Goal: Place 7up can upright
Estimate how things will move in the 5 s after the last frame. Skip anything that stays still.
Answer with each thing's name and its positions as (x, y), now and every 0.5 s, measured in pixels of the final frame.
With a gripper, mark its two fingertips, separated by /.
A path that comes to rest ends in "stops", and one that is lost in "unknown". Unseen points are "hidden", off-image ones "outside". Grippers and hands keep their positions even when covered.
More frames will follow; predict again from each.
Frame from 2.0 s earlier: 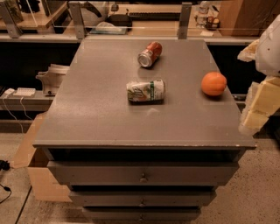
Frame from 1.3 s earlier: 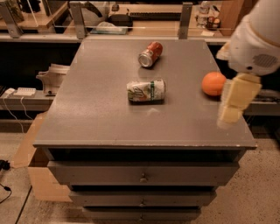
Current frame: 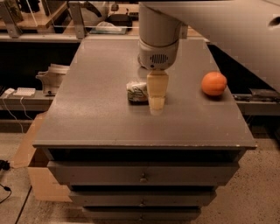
green and white 7up can: (146, 91) (146, 91) (146, 91) (146, 91) (146, 91) (143, 87) (138, 81) (131, 78) (129, 80) (128, 79) (124, 71)
robot gripper with yellow fingers: (156, 113)/(155, 56) (147, 112)/(145, 57) (140, 112)/(138, 60) (139, 113)/(138, 69) (140, 109)/(138, 81) (135, 101)/(136, 80) (130, 95)/(133, 73) (123, 92)/(126, 69) (121, 93)/(124, 71) (118, 91)/(121, 69) (112, 81)/(116, 59)

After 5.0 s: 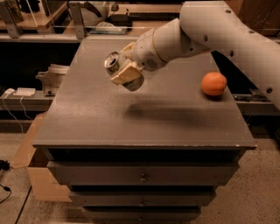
green and white 7up can: (124, 71) (125, 71) (124, 70) (125, 69) (128, 71) (131, 73) (135, 78) (137, 81) (138, 82) (140, 82) (141, 82)
robot gripper with yellow fingers: (112, 81)/(116, 59) (110, 78)/(117, 58) (109, 75)/(116, 56) (110, 73)/(118, 55) (112, 73)/(122, 56) (116, 73)/(127, 59) (119, 77)/(131, 64) (122, 80)/(133, 67) (122, 84)/(137, 67) (121, 88)/(142, 65) (119, 91)/(148, 63)

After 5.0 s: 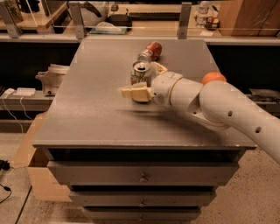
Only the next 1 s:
robot gripper with yellow fingers: (119, 91)/(148, 63) (122, 96)/(161, 58) (133, 94)/(171, 52)

